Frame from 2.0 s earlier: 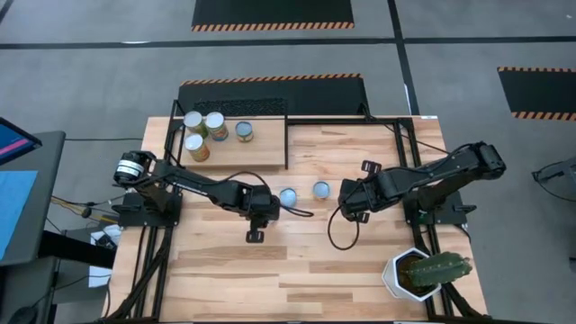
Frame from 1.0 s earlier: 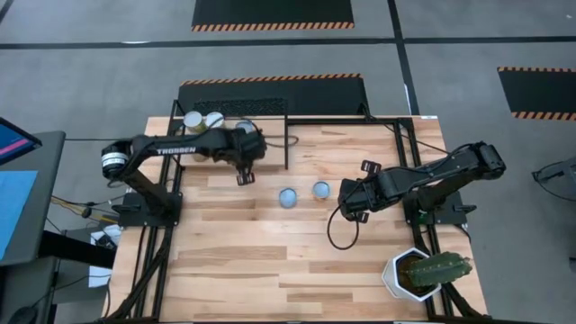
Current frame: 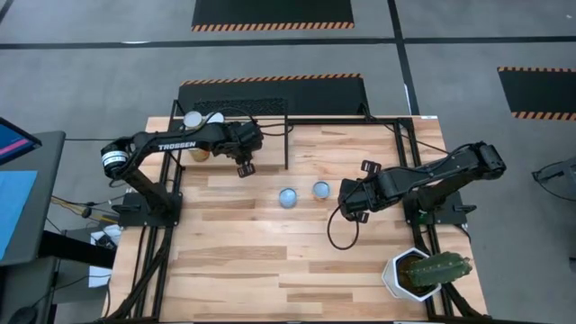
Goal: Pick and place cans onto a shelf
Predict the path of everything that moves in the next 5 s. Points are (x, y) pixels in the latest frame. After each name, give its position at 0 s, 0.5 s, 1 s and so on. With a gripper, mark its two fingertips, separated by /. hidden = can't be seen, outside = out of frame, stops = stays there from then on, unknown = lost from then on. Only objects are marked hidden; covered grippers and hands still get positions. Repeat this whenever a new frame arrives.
robot's left gripper: (247, 151)/(248, 154) (253, 148)/(254, 152) (252, 162)/(252, 165) (247, 155)/(248, 158) (249, 161)/(250, 164) (286, 200)/(286, 203) (287, 203)/(286, 208) (284, 202)/(284, 204) (275, 173)/(275, 173) (270, 142)/(270, 142) (271, 143)/(271, 144)

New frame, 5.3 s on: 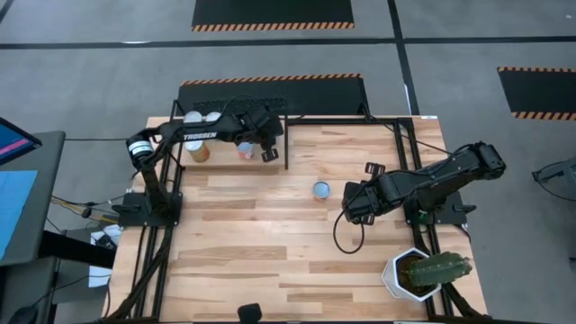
small can with orange label: (321, 191) (321, 191) (321, 191) hidden (298, 205) (298, 205) hidden hidden hidden hidden hidden
robot's left gripper: (274, 136)/(275, 139) (271, 153)/(272, 156) (282, 191)/(283, 194) (252, 191)/(252, 195) (248, 186)/(249, 189) (291, 202)/(291, 205) (298, 203)/(297, 211) (295, 207)/(295, 216) (274, 198)/(274, 198) (271, 154)/(271, 154) (274, 162)/(274, 162)
robot's right gripper: (362, 190)/(362, 189) (362, 190)/(362, 189) (346, 193)/(346, 191) (341, 180)/(341, 179) (313, 194)/(313, 193) (353, 192)/(353, 191) (369, 195)/(369, 194) stops

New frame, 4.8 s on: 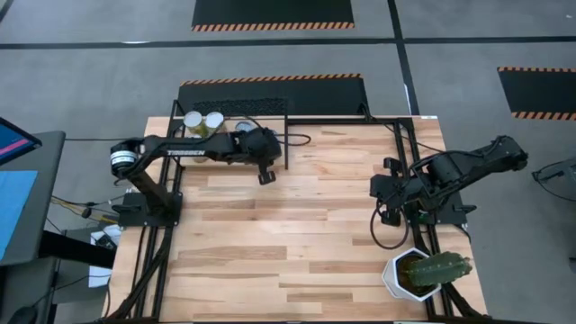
robot's left gripper: (275, 157)/(275, 157) (273, 162)/(273, 162) (270, 154)/(271, 155) (273, 157)/(274, 158) (271, 149)/(273, 154) (266, 146)/(268, 151) (269, 148)/(269, 151) (272, 150)/(273, 153) (267, 140)/(268, 143) (242, 150)/(243, 153) (229, 173)/(230, 177)
robot's right gripper: (371, 197)/(371, 195) (371, 196)/(371, 195) (371, 197)/(371, 195) (371, 197)/(372, 195) (372, 197)/(372, 195) (374, 198)/(375, 197) (376, 204)/(376, 202) (377, 205)/(377, 203) (377, 205)/(377, 203) (369, 186)/(370, 185) (367, 181)/(368, 179)

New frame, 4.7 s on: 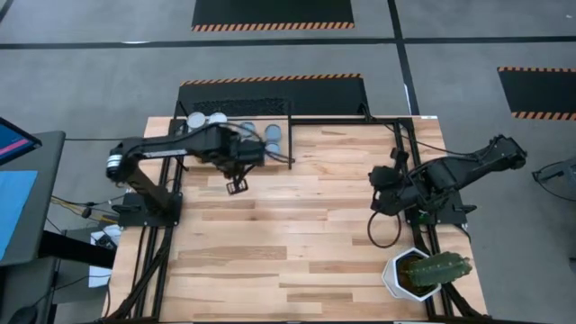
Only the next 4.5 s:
robot's left gripper: (235, 162)/(236, 166) (228, 181)/(229, 185) (232, 195)/(232, 198) (232, 205)/(231, 208) (228, 207)/(227, 210) (229, 201)/(228, 204) (230, 205)/(230, 208) stops
robot's right gripper: (368, 176)/(369, 174) (367, 186)/(367, 184) (362, 203)/(361, 201) (366, 202)/(365, 200) (368, 201)/(367, 199) (363, 189)/(362, 187) stops

